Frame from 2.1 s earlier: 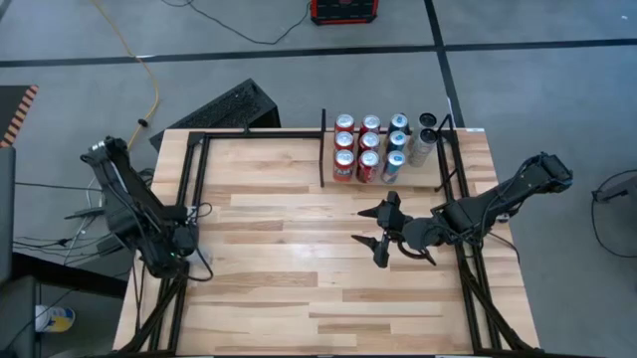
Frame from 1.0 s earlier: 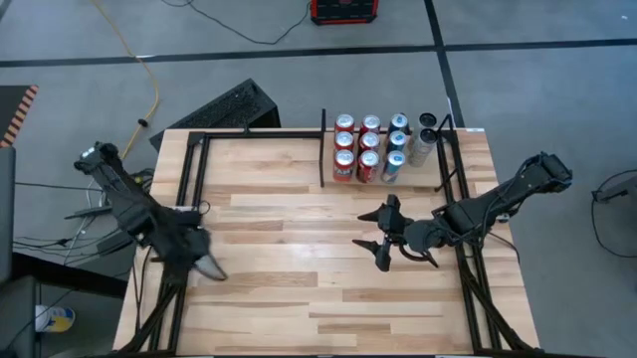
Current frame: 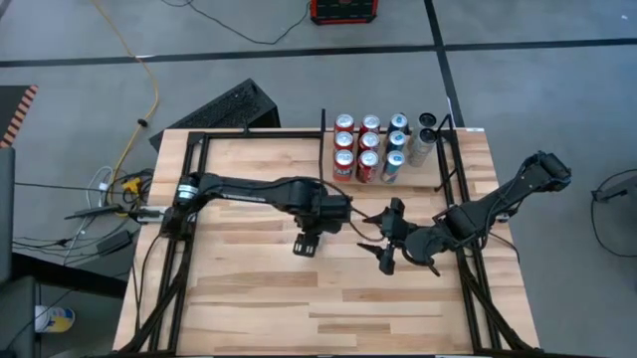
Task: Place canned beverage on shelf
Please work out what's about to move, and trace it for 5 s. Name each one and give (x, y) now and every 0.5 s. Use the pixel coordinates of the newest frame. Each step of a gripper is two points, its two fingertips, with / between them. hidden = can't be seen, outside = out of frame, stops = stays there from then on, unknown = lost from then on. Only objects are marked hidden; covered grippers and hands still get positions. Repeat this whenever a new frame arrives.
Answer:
robot's left gripper: (319, 221)/(315, 237) (318, 215)/(313, 240) (287, 188)/(283, 217) (255, 189)/(255, 216) (254, 197)/(256, 222) stops
robot's right gripper: (358, 244)/(363, 221) (357, 242)/(363, 219) (342, 239)/(351, 217) (318, 243)/(330, 223) (303, 237)/(315, 219) (301, 235)/(313, 216) (300, 235)/(313, 212) (304, 233)/(320, 213) (307, 234)/(323, 215) (304, 236)/(319, 217) (306, 234)/(318, 218)

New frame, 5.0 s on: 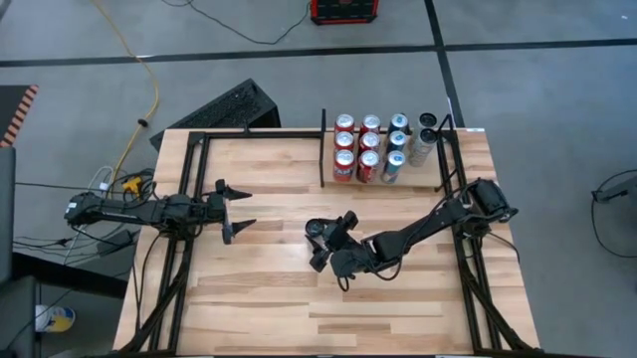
white can with black lid: (315, 236) (342, 231) (399, 203) (409, 191) (419, 179) (427, 170) stops
robot's right gripper: (306, 234)/(318, 218) (335, 228)/(345, 211) (393, 200)/(402, 184) (418, 176)/(430, 163) (422, 164)/(437, 156) (422, 160)/(437, 153) (422, 159)/(438, 153) (420, 159)/(438, 151) (421, 151)/(440, 143) (405, 181)/(414, 171) (425, 191)/(426, 190)

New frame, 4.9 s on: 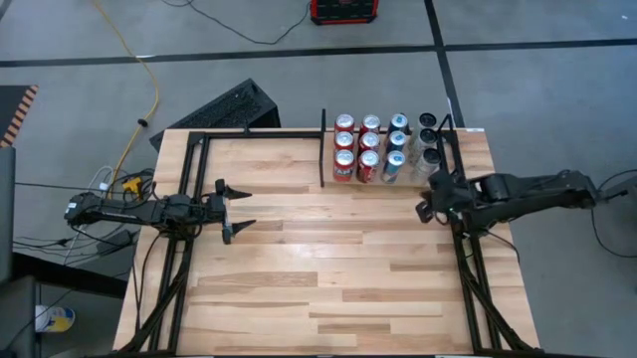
robot's right gripper: (421, 194)/(421, 194) (426, 183)/(427, 182) (429, 176)/(430, 176) (425, 180)/(426, 180) (401, 215)/(401, 215) (389, 220)/(389, 220) (390, 214)/(390, 214) stops

